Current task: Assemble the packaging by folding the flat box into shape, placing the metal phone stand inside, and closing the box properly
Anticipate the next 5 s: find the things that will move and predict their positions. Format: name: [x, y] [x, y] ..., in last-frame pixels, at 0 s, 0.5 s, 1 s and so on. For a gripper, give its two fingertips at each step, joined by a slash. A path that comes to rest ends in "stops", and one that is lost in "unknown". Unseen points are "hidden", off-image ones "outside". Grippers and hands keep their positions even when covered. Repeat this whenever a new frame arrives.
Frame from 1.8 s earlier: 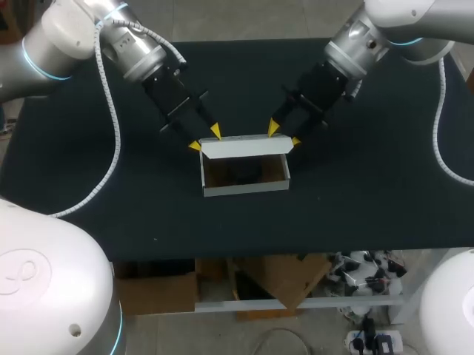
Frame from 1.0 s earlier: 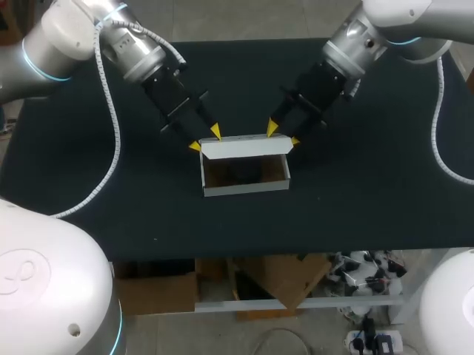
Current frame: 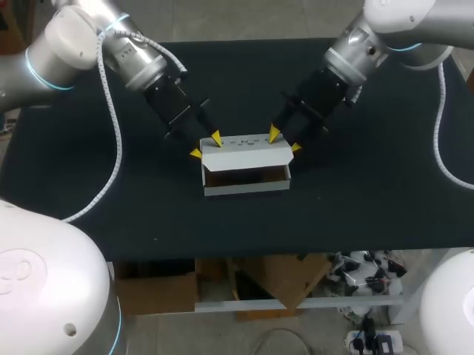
left gripper: [221, 147]/[203, 159] [220, 149]/[202, 161] [220, 151]/[202, 162] [221, 150]/[203, 162] [220, 151]/[203, 163] [219, 151]/[202, 163] [215, 147]/[199, 159] [215, 133]/[191, 150] [217, 122]/[187, 133] [221, 123]/[193, 123] [224, 123]/[196, 118]

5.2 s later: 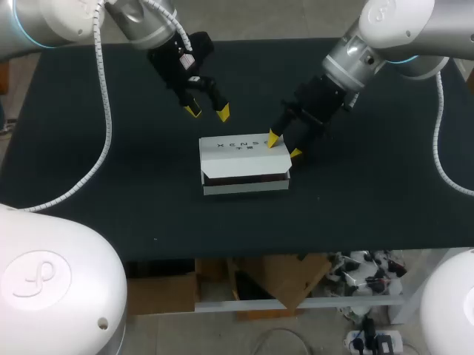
left gripper: [224, 123]/[196, 118] [223, 125]/[196, 118] [223, 142]/[209, 122] [221, 161]/[216, 132] [225, 168]/[221, 141] [226, 171]/[221, 145] [226, 176]/[221, 150] stops

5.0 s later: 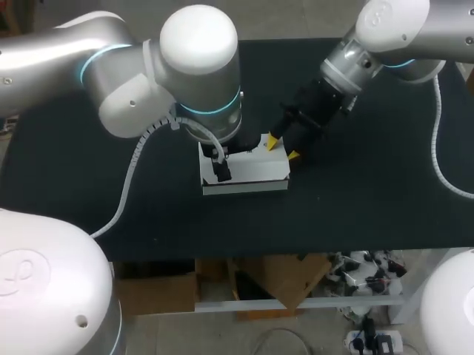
left gripper: [225, 178]/[221, 153] [226, 178]/[223, 153] [227, 178]/[224, 154] [228, 177]/[225, 153] [229, 179]/[226, 155] [230, 180]/[227, 158] [230, 180]/[227, 159] stops
right gripper: [267, 151]/[287, 160] [267, 151]/[287, 160] [267, 151]/[286, 160] [267, 151]/[286, 160] [268, 151]/[286, 161] [270, 153]/[286, 160] [277, 151]/[287, 157] [283, 155]/[285, 156] [281, 166]/[283, 166] [279, 170]/[282, 170] [279, 169]/[281, 169]

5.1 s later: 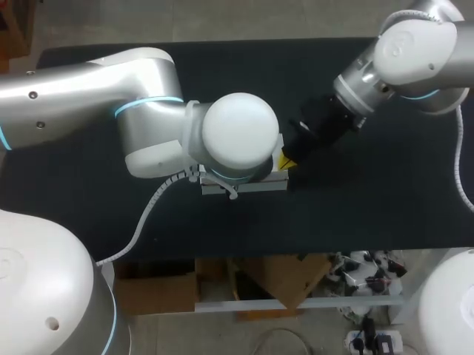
left gripper: [230, 180]/[227, 162] [230, 181]/[227, 163] [229, 181]/[226, 166] [220, 179]/[218, 170] [216, 178]/[215, 173] stops

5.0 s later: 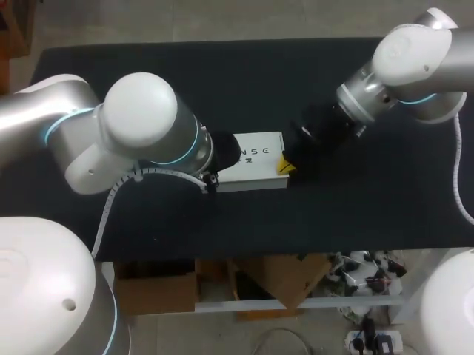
left gripper: [216, 180]/[213, 175] [230, 199]/[213, 186] [248, 221]/[218, 198] [262, 234]/[225, 207] [267, 235]/[227, 212] [270, 235]/[228, 220] [273, 231]/[231, 224] [271, 224]/[230, 221] [267, 217]/[227, 214] [264, 205]/[224, 203] [261, 193]/[222, 192]
right gripper: [278, 172]/[280, 173] [288, 152]/[304, 160] [311, 140]/[331, 146] [333, 138]/[352, 136] [342, 138]/[360, 131] [354, 135]/[373, 121] [360, 132]/[378, 113] [357, 130]/[376, 111] [358, 130]/[376, 110] [355, 128]/[373, 108] [355, 128]/[373, 107]

